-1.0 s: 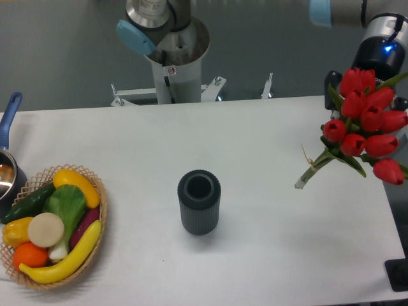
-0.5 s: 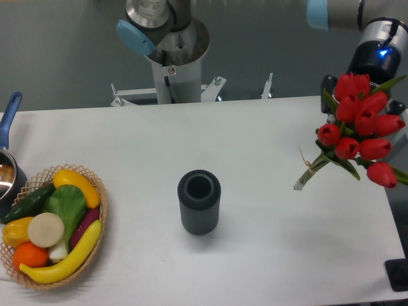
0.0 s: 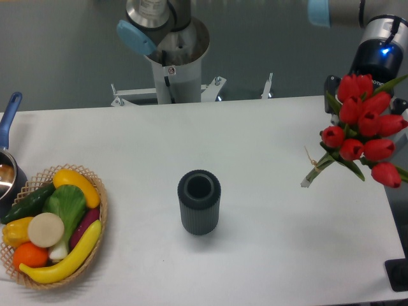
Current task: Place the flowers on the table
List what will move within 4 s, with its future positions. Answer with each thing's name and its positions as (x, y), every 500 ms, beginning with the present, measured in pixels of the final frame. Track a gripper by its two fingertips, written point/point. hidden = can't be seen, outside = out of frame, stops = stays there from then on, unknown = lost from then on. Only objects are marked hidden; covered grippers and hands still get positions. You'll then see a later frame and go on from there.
bouquet of red tulips: (361, 132) (357, 149) (336, 174) (314, 199) (296, 219) (290, 221) (286, 223) stops
gripper: (361, 145)/(336, 136) (360, 156)/(335, 150) (331, 188)/(311, 181) (315, 203)/(298, 195) (308, 216)/(293, 207) (303, 227)/(288, 217) (305, 217)/(274, 198) (354, 192)/(315, 177) (373, 133)/(336, 116)

